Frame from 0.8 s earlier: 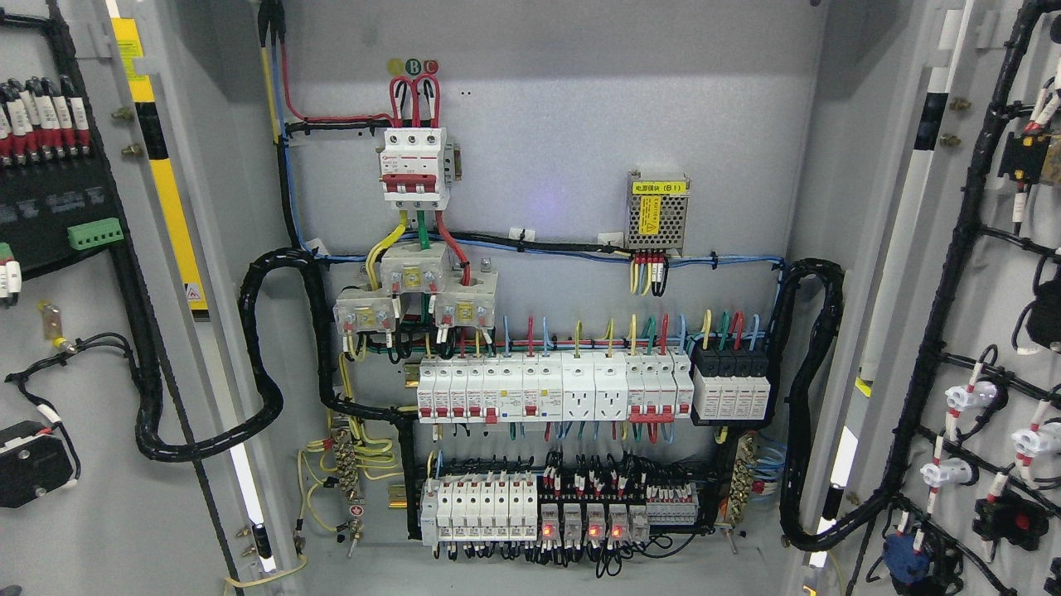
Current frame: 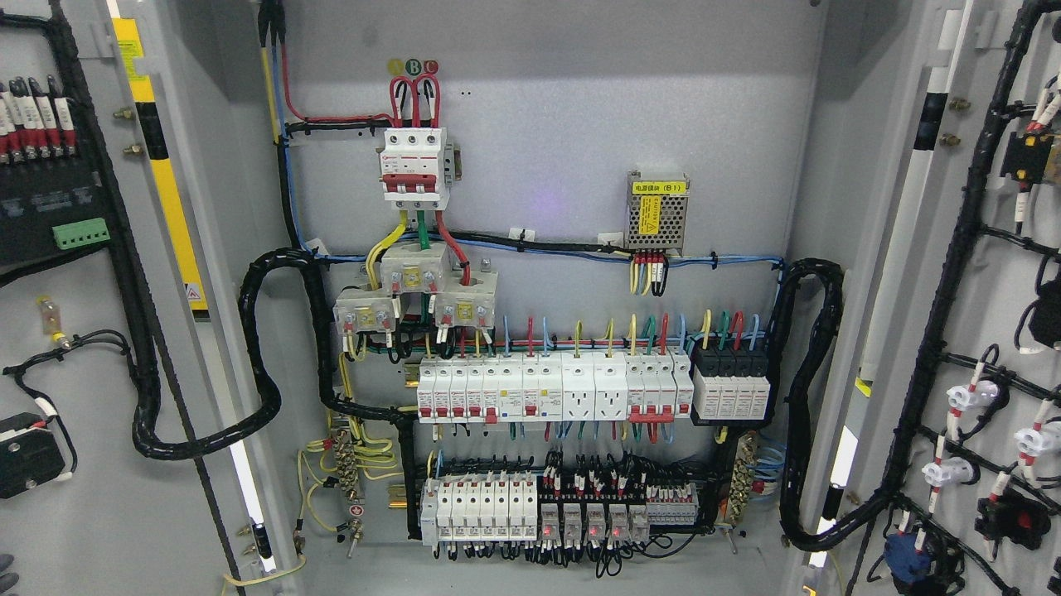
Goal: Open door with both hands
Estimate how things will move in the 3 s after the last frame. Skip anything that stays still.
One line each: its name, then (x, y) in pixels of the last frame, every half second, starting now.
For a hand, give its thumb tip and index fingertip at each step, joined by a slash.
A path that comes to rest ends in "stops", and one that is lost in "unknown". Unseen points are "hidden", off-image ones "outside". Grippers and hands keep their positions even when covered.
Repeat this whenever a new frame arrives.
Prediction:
left robot hand: (15, 579)/(10, 560) (113, 584)/(108, 562) (192, 588)/(187, 565) outside outside outside outside

